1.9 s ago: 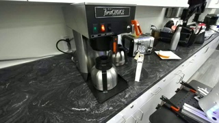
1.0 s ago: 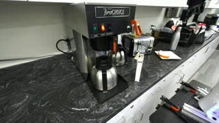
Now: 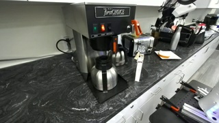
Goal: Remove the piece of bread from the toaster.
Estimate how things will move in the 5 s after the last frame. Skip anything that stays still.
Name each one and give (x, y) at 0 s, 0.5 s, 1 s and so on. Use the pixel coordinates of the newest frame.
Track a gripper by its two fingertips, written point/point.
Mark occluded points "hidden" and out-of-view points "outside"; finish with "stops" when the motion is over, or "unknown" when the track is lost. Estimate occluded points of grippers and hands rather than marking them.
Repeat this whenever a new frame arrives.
gripper: (166, 27)/(158, 31) (166, 27)/(157, 31) (154, 29)/(146, 32) (147, 32)/(140, 34) (147, 32)/(140, 34) (148, 28)/(141, 29) (140, 29)/(134, 29) (140, 29)/(133, 29) (141, 30)/(134, 30) (139, 33)/(133, 33) (137, 33)/(132, 33)

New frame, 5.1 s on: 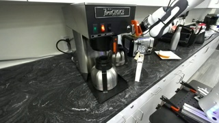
slice of bread: (137, 34) (137, 34) (137, 32) (138, 28) (142, 22) (147, 26) (152, 30) (156, 33) (161, 35) (165, 36) (170, 37)
gripper: (137, 33)/(133, 34) (136, 33)/(134, 33) (136, 31)/(135, 31) (139, 25)/(138, 25) (144, 17)/(143, 17) (149, 22)/(148, 22) (156, 30)/(155, 30) (161, 30)/(160, 30) (163, 29)/(161, 29) (165, 32)/(164, 32) (173, 31)/(172, 32)

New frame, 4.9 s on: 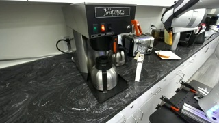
slice of bread: (168, 37) (175, 38) (181, 40) (184, 42) (179, 42) (175, 42) (174, 42) (174, 43) (173, 46) (172, 49) (171, 50)
gripper: (170, 32)/(168, 32) (181, 31)/(179, 32) (182, 34)/(181, 35) (183, 37)/(182, 37) (178, 37)/(177, 37) (173, 36)/(172, 37) (173, 36)/(172, 37) (173, 38)/(172, 39) (170, 42)/(169, 43) (170, 44)/(168, 46) (171, 41)/(167, 47)

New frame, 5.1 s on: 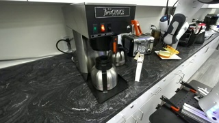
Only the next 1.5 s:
gripper: (171, 40)/(166, 47) (172, 39)/(166, 45) (170, 38)/(163, 44) (169, 37)/(162, 42)

